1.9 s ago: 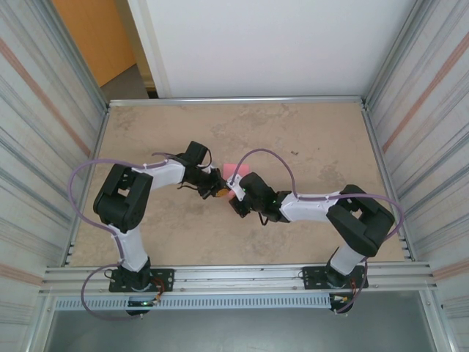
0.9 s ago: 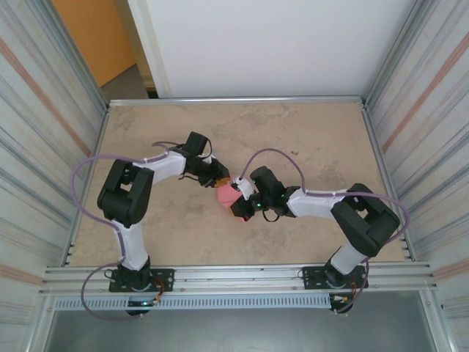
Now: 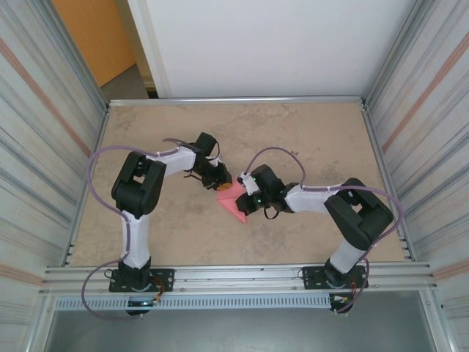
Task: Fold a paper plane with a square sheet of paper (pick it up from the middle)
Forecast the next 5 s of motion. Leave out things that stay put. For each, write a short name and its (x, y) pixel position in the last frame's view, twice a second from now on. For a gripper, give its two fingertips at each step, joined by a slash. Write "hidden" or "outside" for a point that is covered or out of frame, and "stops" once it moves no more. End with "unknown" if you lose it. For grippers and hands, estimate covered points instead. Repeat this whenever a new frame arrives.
robot's left gripper: (229, 188)/(232, 186) (229, 188)/(232, 186) (229, 188)/(232, 186) (229, 188)/(232, 186) (229, 188)/(232, 186) (225, 184)/(229, 181) (223, 204)/(225, 202) (228, 205)/(229, 204) (226, 187)/(227, 186) stops

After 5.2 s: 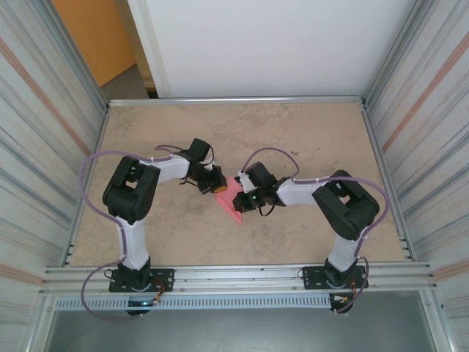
robot's left gripper: (226, 189)/(227, 188) (226, 189)/(227, 188) (224, 186)/(226, 185) (229, 203)/(230, 202) (228, 207)/(229, 206) stops
robot's right gripper: (234, 206)/(234, 206) (234, 206)/(234, 206) (234, 206)/(235, 206) (234, 206)/(234, 206) (234, 206)/(234, 206) (232, 206)/(236, 205) (240, 191)/(248, 190) (235, 207)/(238, 206) (231, 210)/(231, 210) (232, 212)/(232, 212) (235, 216)/(235, 216)

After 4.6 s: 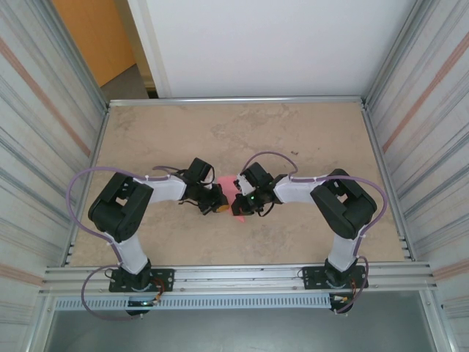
robot's left gripper: (228, 208)/(228, 207) (228, 208)/(229, 208) (228, 208)/(229, 208) (229, 208)/(229, 208) (229, 206)/(230, 206) (232, 208)/(233, 208) (231, 207)/(232, 207) (225, 202)/(226, 202) (210, 194)/(211, 193) (212, 196)/(217, 192) (218, 202)/(222, 198)
robot's right gripper: (232, 213)/(233, 213) (235, 217)/(236, 216) (249, 226)/(249, 226) (238, 211)/(238, 211) (239, 216)/(239, 216) (239, 217)/(239, 217) (239, 217)/(239, 217) (239, 217)/(239, 217) (239, 216)/(239, 216) (234, 199)/(239, 200) (240, 201)/(243, 202)

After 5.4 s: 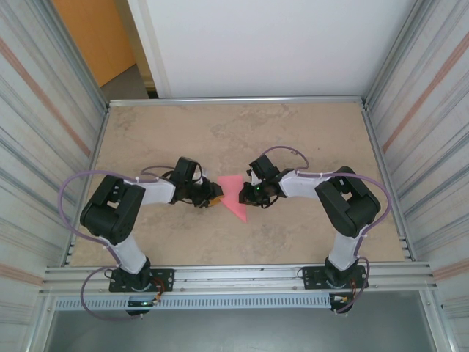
robot's left gripper: (221, 199)/(224, 196) (223, 198)/(226, 195) (223, 198)/(224, 197) (224, 194)/(224, 194) (224, 193)/(224, 193) (224, 193)/(224, 193) (225, 194)/(225, 193) (219, 191)/(223, 187) (209, 190)/(212, 186) (219, 195)/(222, 191) (221, 196)/(227, 190)
robot's right gripper: (240, 201)/(243, 202) (239, 201)/(242, 201) (238, 200)/(243, 200) (233, 194)/(244, 191) (233, 209)/(241, 203) (234, 206)/(241, 202) (234, 204)/(240, 201) (235, 203)/(236, 202) stops

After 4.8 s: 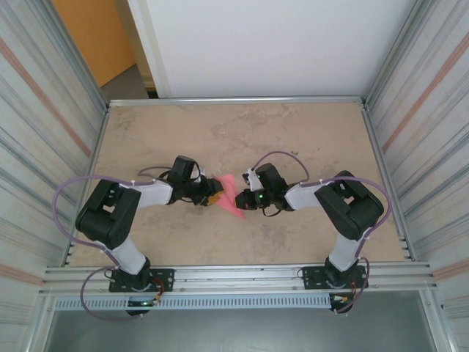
robot's left gripper: (220, 197)/(225, 192) (221, 196)/(229, 190) (221, 198)/(230, 191) (221, 199)/(231, 192) (221, 199)/(231, 192) (224, 190)/(234, 184) (233, 185)/(236, 183) (234, 188)/(237, 187) stops
robot's right gripper: (234, 203)/(234, 203) (234, 202)/(234, 203) (235, 203)/(236, 203) (234, 202)/(237, 203) (236, 203)/(237, 203) (238, 202)/(238, 202) (238, 202)/(238, 202) (238, 201)/(239, 202) (237, 200)/(240, 202) (240, 205)/(244, 206) (242, 206)/(244, 207)

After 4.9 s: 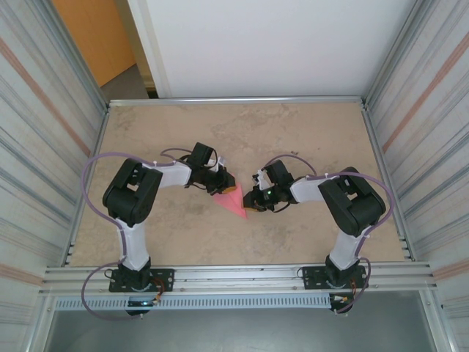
robot's left gripper: (235, 188)/(237, 187) (235, 189)/(237, 188) (234, 189)/(235, 188) (234, 189)/(235, 188) (232, 190)/(233, 189) (230, 189)/(233, 187) (234, 191)/(237, 189) (232, 192)/(234, 191) (231, 193)/(232, 192) (230, 194)/(231, 193) (229, 196)/(230, 195)

